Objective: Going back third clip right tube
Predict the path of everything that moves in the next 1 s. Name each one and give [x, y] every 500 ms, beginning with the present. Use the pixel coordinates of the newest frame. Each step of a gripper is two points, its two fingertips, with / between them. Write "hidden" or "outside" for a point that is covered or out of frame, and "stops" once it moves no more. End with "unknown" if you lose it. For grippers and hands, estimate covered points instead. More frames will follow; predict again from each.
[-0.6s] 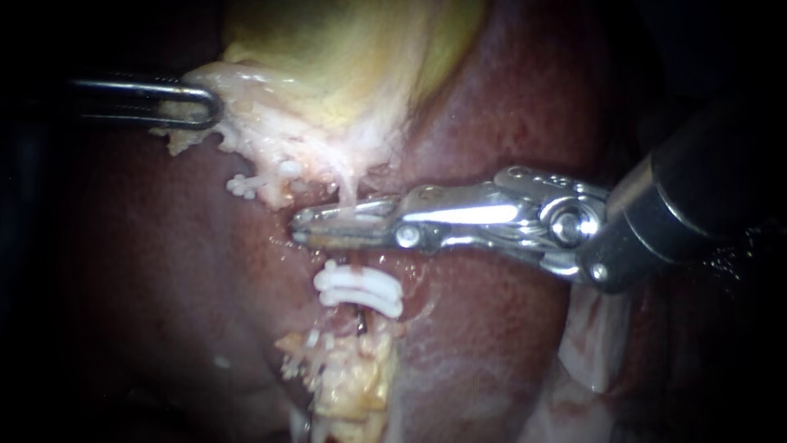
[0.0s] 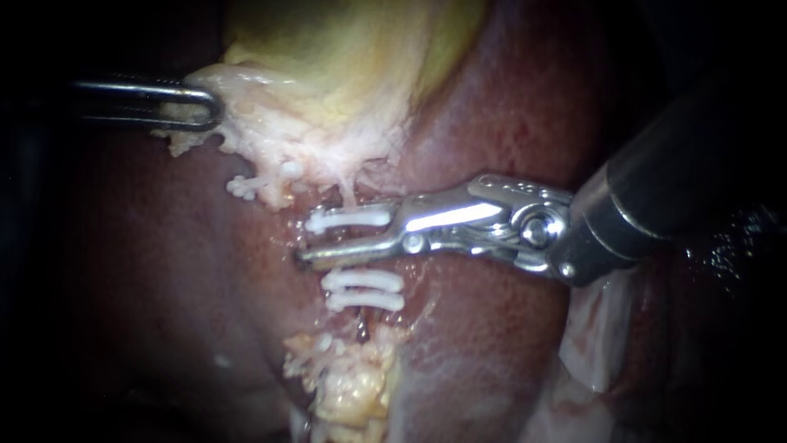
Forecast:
right gripper: [307, 220]/[296, 257] [344, 206]/[338, 250] [430, 210]/[424, 281]

